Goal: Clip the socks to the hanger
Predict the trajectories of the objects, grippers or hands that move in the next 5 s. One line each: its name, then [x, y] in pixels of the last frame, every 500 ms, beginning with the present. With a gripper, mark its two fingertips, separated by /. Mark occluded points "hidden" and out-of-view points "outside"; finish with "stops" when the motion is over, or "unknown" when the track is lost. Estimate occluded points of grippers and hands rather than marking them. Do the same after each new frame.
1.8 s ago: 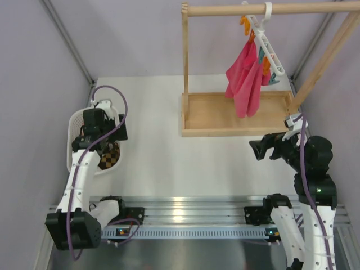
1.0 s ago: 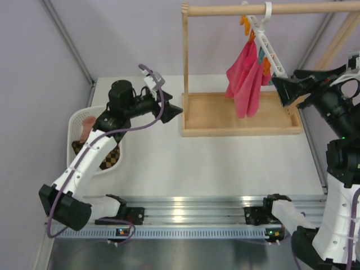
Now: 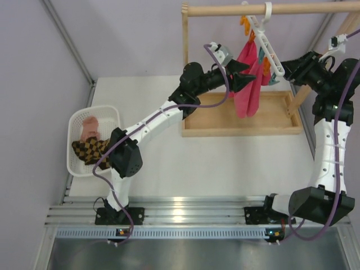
robot's left gripper: [250, 66]/[256, 76] [255, 63]/[261, 72] [259, 65]/[264, 73] [262, 67]/[264, 70] [259, 62]/[266, 73] [261, 67]/[267, 76] [264, 69]/[266, 72] [264, 68]/[265, 71] [263, 69]/[264, 72] [262, 69]/[263, 72] [250, 78]/[256, 88]
robot's right gripper: [276, 63]/[281, 65] [266, 71]/[273, 72] [264, 74]/[270, 73] [263, 77]/[269, 75] [264, 72]/[272, 68] [258, 69]/[266, 65] [259, 69]/[265, 64] [255, 68]/[259, 63] [256, 65]/[258, 62] stops

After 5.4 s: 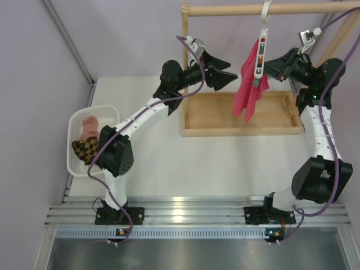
white clip hanger with bright pink socks: [262, 43] [258, 41] [255, 39] [253, 37] stops
robot's left gripper: [231, 65]/[238, 76] [231, 61]/[240, 72] [233, 64]/[245, 78] [231, 59]/[246, 72] [233, 58]/[246, 69] [241, 64]/[244, 67] [238, 63]/[240, 65] stops
robot's right gripper: [255, 66]/[255, 66] [252, 60]/[253, 61] [241, 57]/[243, 59] [240, 55]/[242, 58] [241, 55]/[243, 58] [242, 55]/[245, 58] [243, 57]/[251, 65] [238, 61]/[245, 67] [237, 55]/[242, 61] [239, 51]/[242, 56] [238, 50]/[242, 54]

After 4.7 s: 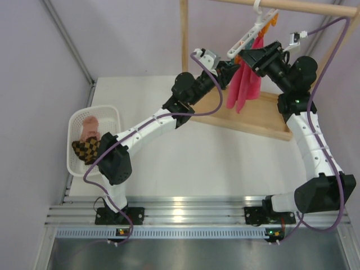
brown checkered sock: [102, 152] [102, 152] [102, 152] [102, 152] [102, 152] [102, 152] [102, 152] [102, 152] [102, 152] [103, 150] [105, 145]
robot's left gripper: [236, 62]/[238, 64] [235, 61]/[238, 63] [235, 61]/[238, 63] [236, 61]/[238, 63] [236, 60]/[240, 63] [213, 73]/[225, 83] [111, 98]/[124, 103] [87, 136]/[98, 143] [96, 152]/[108, 158] [95, 144]/[97, 144] [93, 124]/[93, 124]
robot's right gripper: [239, 51]/[242, 55] [238, 49]/[241, 53] [238, 49]/[241, 53] [237, 49]/[240, 52] stops

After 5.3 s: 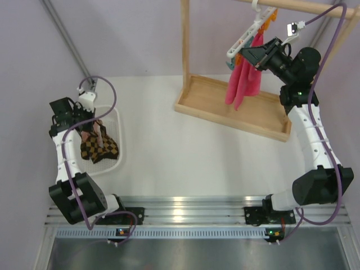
brown checkered sock: [92, 149] [92, 149] [92, 151] [92, 152] [93, 155] stops
robot's left gripper: [94, 122]/[94, 122] [89, 109]/[89, 109] [89, 131]/[89, 131] [87, 136]/[87, 136] [86, 121]/[97, 122] [101, 146]/[104, 149] [102, 149]/[107, 156] [97, 146]/[102, 151] [100, 151]/[105, 156] [100, 146]/[100, 146] [88, 126]/[95, 129]

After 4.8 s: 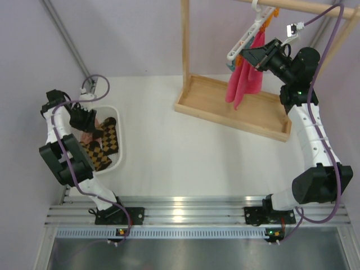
brown checkered sock: [107, 136] [107, 136] [107, 136] [106, 134] [105, 131] [104, 126] [123, 116] [165, 113] [204, 98] [218, 96] [241, 113]
robot's left gripper: [87, 126]/[95, 130] [98, 142]/[101, 146] [106, 150]/[110, 156] [108, 150]/[112, 155] [110, 152]/[110, 152] [101, 131]/[101, 131] [113, 101]/[113, 101] [164, 90]/[164, 90] [204, 79]/[204, 79] [227, 87]/[227, 87] [240, 83]/[240, 83]

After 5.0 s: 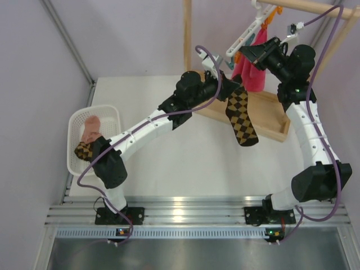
brown checkered sock: [241, 113] [232, 93] [229, 91] [230, 94] [229, 93] [231, 93] [233, 93] [235, 93] [235, 90] [233, 92] [228, 91]
robot's left gripper: [239, 84]/[239, 84] [237, 75]/[237, 75] [234, 72]/[234, 72] [234, 72]/[234, 72] [234, 72]/[234, 72] [233, 71]/[233, 71] [238, 75]/[238, 75] [238, 74]/[238, 74] [237, 66]/[237, 66] [235, 69]/[235, 69] [234, 69]/[234, 69]

